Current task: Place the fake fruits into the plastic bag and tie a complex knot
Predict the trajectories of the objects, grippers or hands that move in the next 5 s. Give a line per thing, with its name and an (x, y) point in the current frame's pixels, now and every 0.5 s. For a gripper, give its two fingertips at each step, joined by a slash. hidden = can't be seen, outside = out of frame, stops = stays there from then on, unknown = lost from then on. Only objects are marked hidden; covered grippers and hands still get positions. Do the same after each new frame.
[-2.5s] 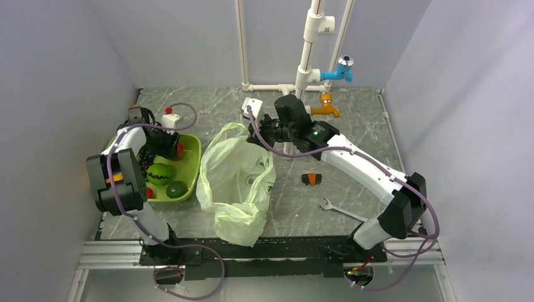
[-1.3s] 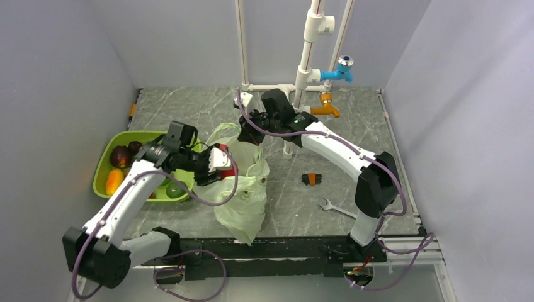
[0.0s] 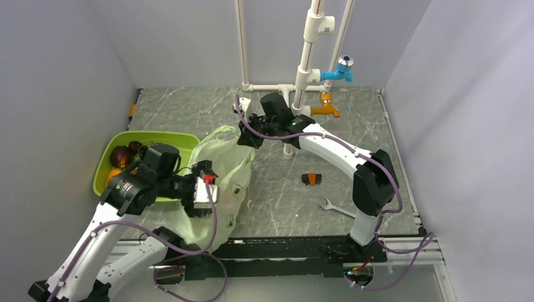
pale green plastic bag: (217, 185) (215, 187) (224, 171) (223, 170) (223, 170) (222, 171) (221, 174) (221, 171) stops
small striped watermelon: hidden (160, 174) (160, 174) (160, 174) (161, 174) (181, 165) (224, 145) (221, 159) hidden hidden hidden
robot's left gripper: (218, 177)/(215, 207) (199, 122)/(212, 148) (171, 126)/(189, 143) (142, 170)/(162, 168) (151, 176)/(173, 172) (158, 151)/(175, 150) (221, 136)/(227, 155) (216, 133)/(226, 154) (166, 112)/(187, 123) (158, 171)/(175, 182) (166, 185)/(181, 195)
robot's right gripper: (238, 143)/(238, 142) (239, 141)/(239, 141) (243, 128)/(243, 127) (242, 128)/(243, 128) (242, 129)/(242, 129) (241, 130)/(241, 130) (238, 129)/(238, 129) (238, 129)/(238, 129) (238, 132)/(238, 131) stops

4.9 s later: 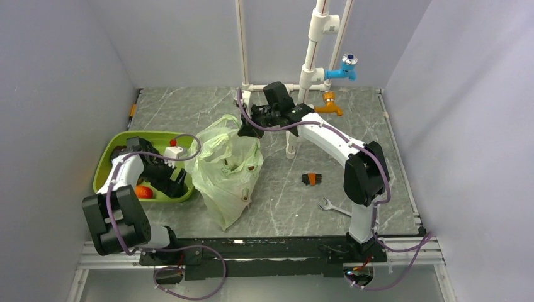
green and yellow mango: (176, 189) (170, 160) (200, 121) (235, 168) (228, 147) hidden (227, 165) (229, 163) stops
bunch of dark grapes: hidden hidden (145, 161) hidden hidden hidden (145, 161) (146, 162) (152, 159) (167, 145) (193, 132)
robot's left gripper: (167, 185)/(183, 195) (153, 163)/(166, 168) (198, 113)/(206, 124) (231, 164)/(231, 180) (221, 138)/(227, 154) (208, 116)/(222, 138) (135, 135)/(161, 141) (129, 168)/(153, 173) (139, 167)/(158, 170) (161, 164)/(161, 164) (194, 129)/(194, 129)

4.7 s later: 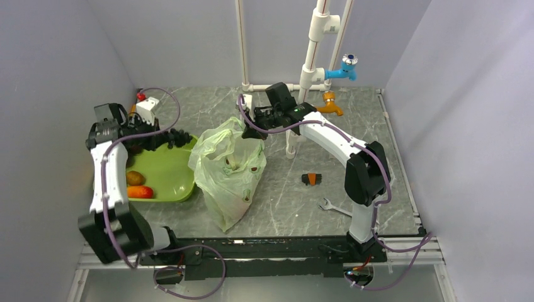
pale green plastic bag: (228, 170) (226, 172) (225, 173) (224, 173) (219, 177) (221, 177) (217, 182) (214, 185) (219, 185) (229, 184) (235, 183)
green and yellow mango: (230, 162) hidden hidden (222, 171) (220, 173) (219, 175) (219, 177) hidden (225, 176) (229, 176) (232, 177)
bunch of dark grapes: (174, 138) (216, 142) (227, 153) hidden hidden hidden hidden hidden hidden hidden hidden
robot's left gripper: (167, 139)/(167, 139) (214, 142)/(214, 142) (221, 152)/(221, 152) (202, 134)/(213, 151) (211, 99)/(220, 120) (234, 119)/(234, 120) (239, 126)/(239, 126) (252, 127)/(252, 127) (189, 89)/(201, 114) (193, 150)/(201, 181) (201, 170)/(208, 203)
robot's right gripper: (243, 137)/(243, 136) (241, 134)/(241, 134) (241, 133)/(241, 133) (241, 133)/(241, 132) (237, 142)/(237, 141) (242, 143)/(242, 141) (248, 145)/(253, 115) (231, 146)/(230, 132) (239, 138)/(239, 137) (259, 131)/(259, 130) (271, 135)/(271, 135)

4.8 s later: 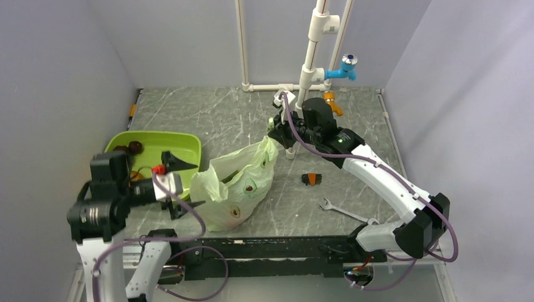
pale green plastic bag: (234, 183) (235, 184) (239, 184) (235, 180) (231, 174) stops
green and yellow mango: (232, 177) hidden hidden hidden (256, 165) hidden hidden hidden hidden hidden hidden
robot's left gripper: (198, 165)/(205, 198) (212, 169)/(213, 203) (238, 175)/(235, 207) (224, 148)/(224, 148) (191, 126)/(191, 126) (179, 156)/(179, 156) (155, 117)/(173, 129) (170, 135)/(186, 140) (182, 129)/(190, 128) (182, 125)/(186, 123) (168, 126)/(168, 126)
robot's right gripper: (269, 133)/(270, 133) (269, 138)/(269, 137) (268, 139)/(268, 139) (274, 137)/(275, 136) (288, 156)/(288, 155) (281, 168)/(281, 168) (280, 155)/(281, 154) (280, 155)/(280, 154) (280, 155)/(280, 155) (280, 155)/(281, 155) (286, 158)/(286, 158)

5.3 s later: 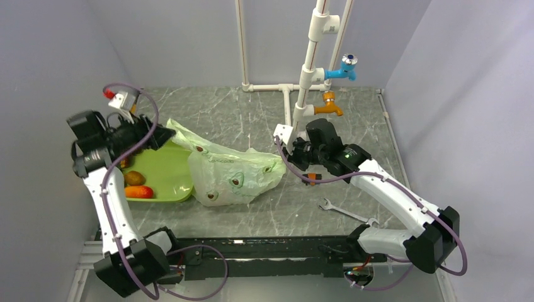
robot's left gripper: (162, 126)/(175, 131) (206, 102)/(213, 133) (235, 157)/(233, 165) (235, 186)/(235, 186) (236, 152)/(238, 178) (248, 128)/(252, 148) (255, 137)/(255, 137) (248, 128)/(248, 128) (237, 121)/(237, 121) (235, 134)/(235, 134) (240, 140)/(240, 140)
robot's right gripper: (285, 158)/(285, 158) (279, 150)/(279, 149) (279, 146)/(279, 146) (264, 147)/(264, 147) (256, 141)/(257, 141) (250, 147)/(250, 144) (247, 155)/(250, 136) (237, 160)/(245, 144) (239, 154)/(240, 152) (243, 167)/(246, 140) (243, 165)/(238, 138)

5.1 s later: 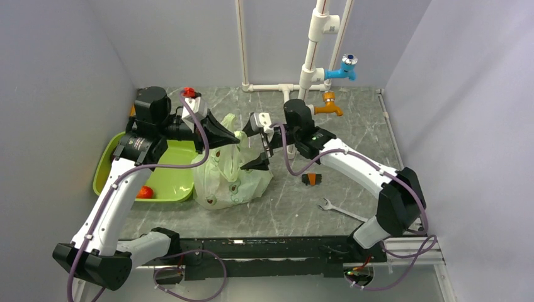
robot's left gripper: (240, 140)/(240, 140) (227, 126)/(227, 126) (199, 91)/(211, 108) (235, 114)/(239, 125) (252, 131)/(253, 140) (216, 117)/(216, 117) (211, 180)/(211, 180) (211, 162)/(211, 162) (213, 151)/(213, 152) (213, 149)/(213, 150) (211, 142)/(214, 156)
robot's right gripper: (240, 168)/(234, 140) (234, 164)/(234, 163) (241, 165)/(240, 164) (241, 170)/(241, 169) (241, 170)/(240, 170) (253, 157)/(253, 157) (253, 162)/(254, 161) (252, 162)/(258, 149) (242, 150)/(245, 130) (220, 153)/(221, 144) (217, 146)/(217, 146)

